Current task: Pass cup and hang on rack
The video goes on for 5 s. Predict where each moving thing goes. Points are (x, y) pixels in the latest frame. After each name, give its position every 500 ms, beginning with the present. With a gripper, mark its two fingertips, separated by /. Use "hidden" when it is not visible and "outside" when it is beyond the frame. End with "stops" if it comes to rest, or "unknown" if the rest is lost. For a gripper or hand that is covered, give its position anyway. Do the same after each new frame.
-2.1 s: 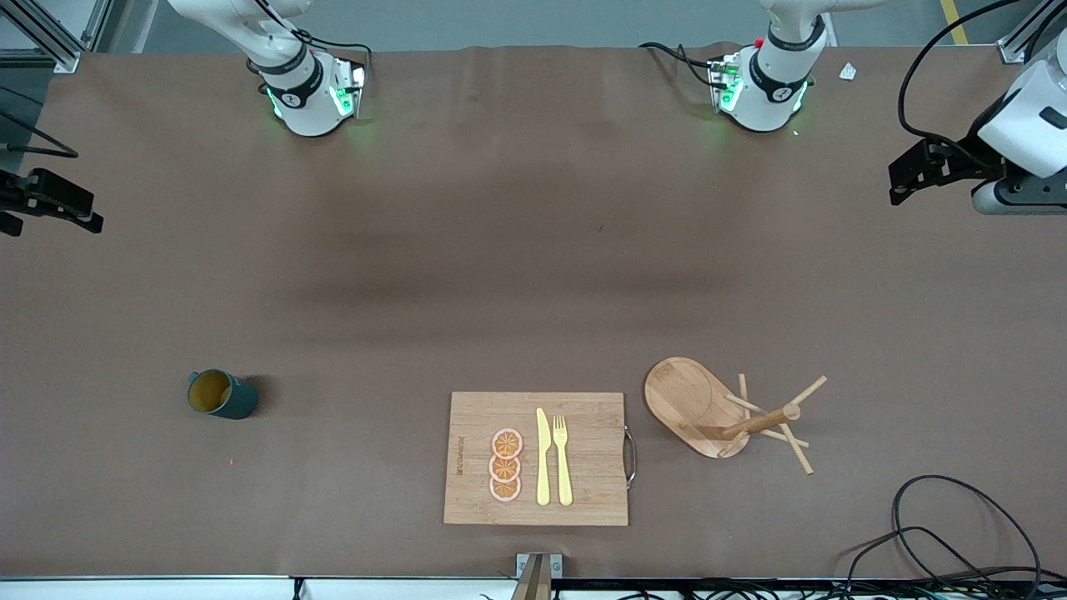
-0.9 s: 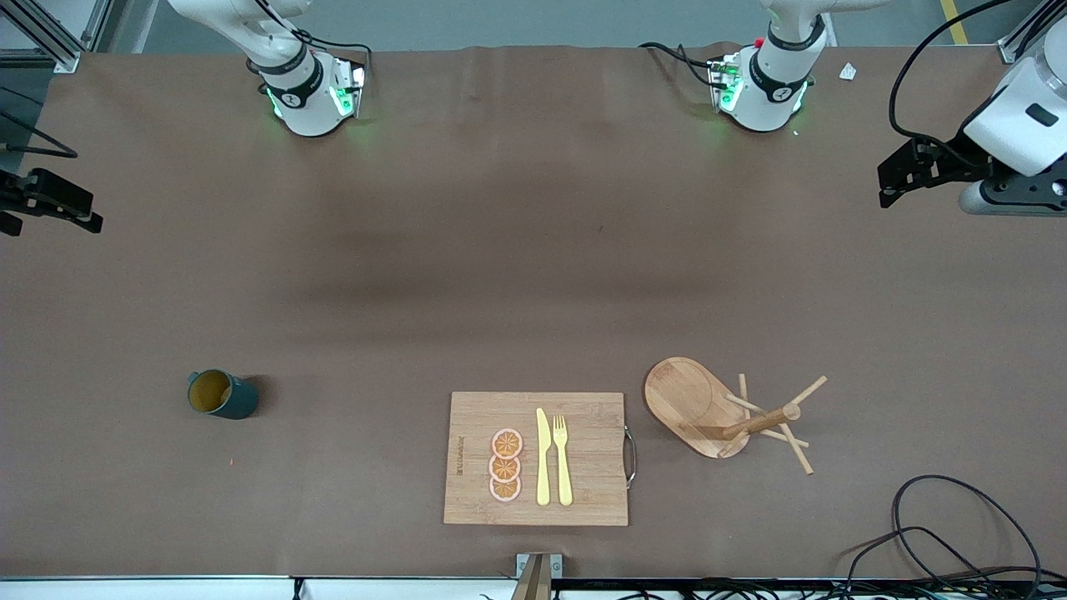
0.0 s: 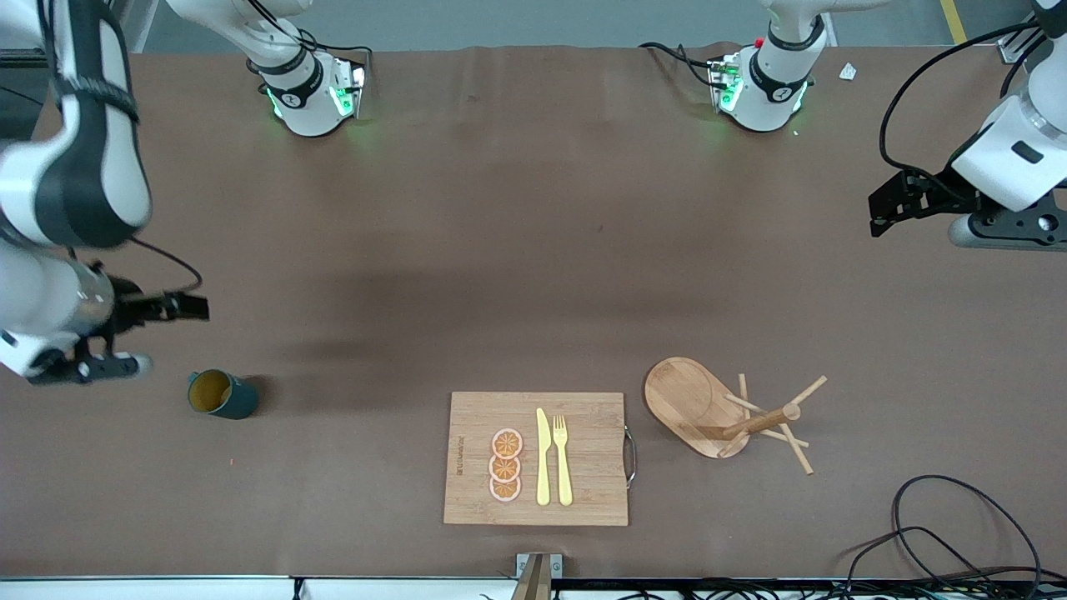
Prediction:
dark teal cup: (222, 395) (222, 395) (225, 395) (231, 395) (306, 399) (475, 364) (580, 334) (590, 335) stops
robot's left gripper: (875, 231)/(950, 235) (869, 236)/(944, 241) (865, 239)/(938, 245) (862, 238)/(934, 245) (855, 236)/(928, 244) (850, 235)/(923, 243) (828, 236)/(900, 243) (782, 243)/(851, 245) (668, 276)/(730, 268) (580, 274)/(632, 261) (574, 276)/(616, 263)
robot's right gripper: (145, 319)/(204, 314) (201, 370)/(250, 371) (229, 382)/(264, 385) (233, 392)/(236, 392) (308, 396)/(310, 395) (537, 348)/(539, 348) (594, 327)/(600, 328) (536, 353)/(576, 360) (310, 387)/(366, 401) (161, 386)/(220, 398) (84, 310)/(146, 317)

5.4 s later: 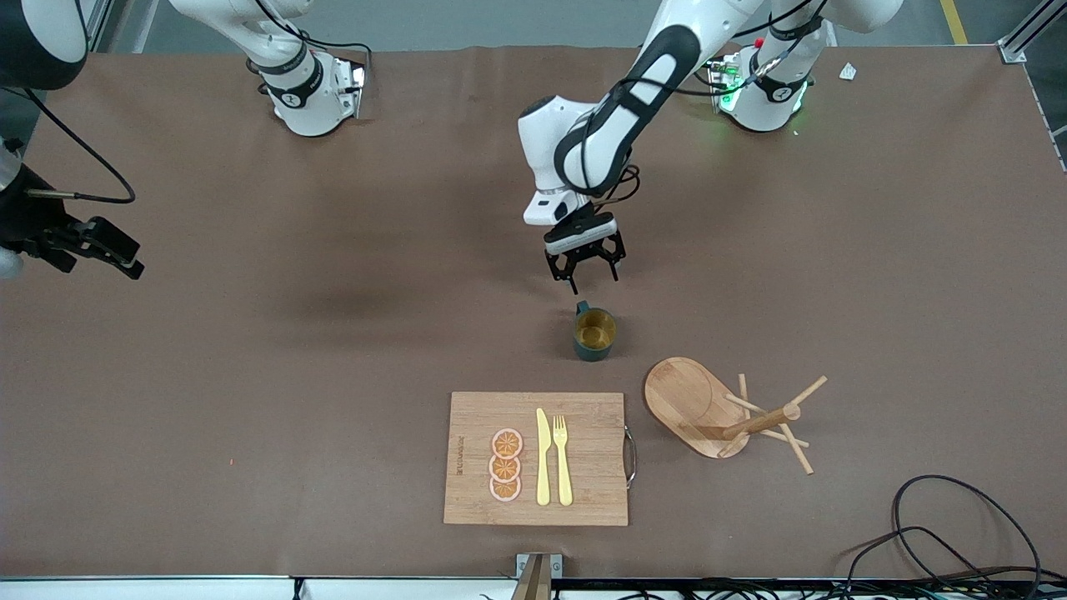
dark teal cup: (594, 333) (594, 333) (594, 333) (594, 333) (592, 336) (575, 334) (562, 322) (607, 344) (649, 367) (676, 383) (705, 392)
robot's left gripper: (577, 290)/(613, 277) (573, 303)/(609, 292) (570, 311)/(605, 303) (575, 314)/(601, 308) (580, 317)/(590, 315) (558, 316)/(568, 313) (537, 305)/(546, 298) (595, 334)/(600, 324) (650, 363)/(651, 350) (687, 384)/(687, 371) (727, 388)/(727, 375)
robot's right gripper: (74, 267)/(137, 274) (23, 237)/(93, 244) (29, 237)/(100, 242) (23, 238)/(93, 244) stops

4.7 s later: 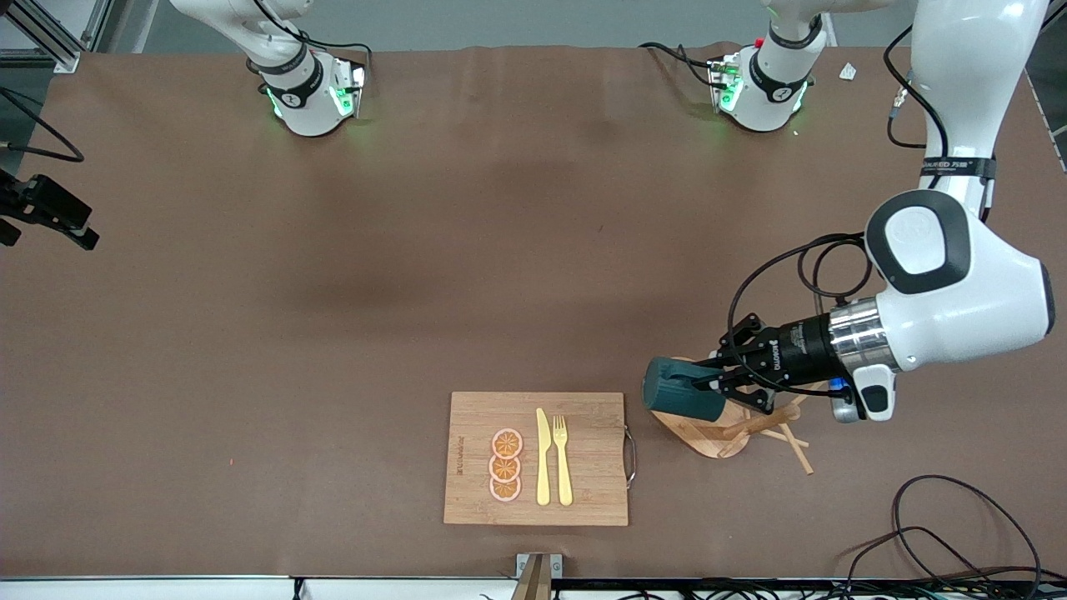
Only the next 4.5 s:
dark teal cup: (684, 388) (715, 393) (719, 396) (722, 399) stops
robot's left gripper: (696, 385)/(696, 371) (729, 390)/(728, 377) (737, 396)/(737, 384) (741, 400)/(741, 387) (749, 416)/(747, 378) (750, 410)/(757, 359) (754, 340)/(805, 318) (841, 263)/(913, 259) (878, 191)/(953, 192) (865, 173)/(934, 175)

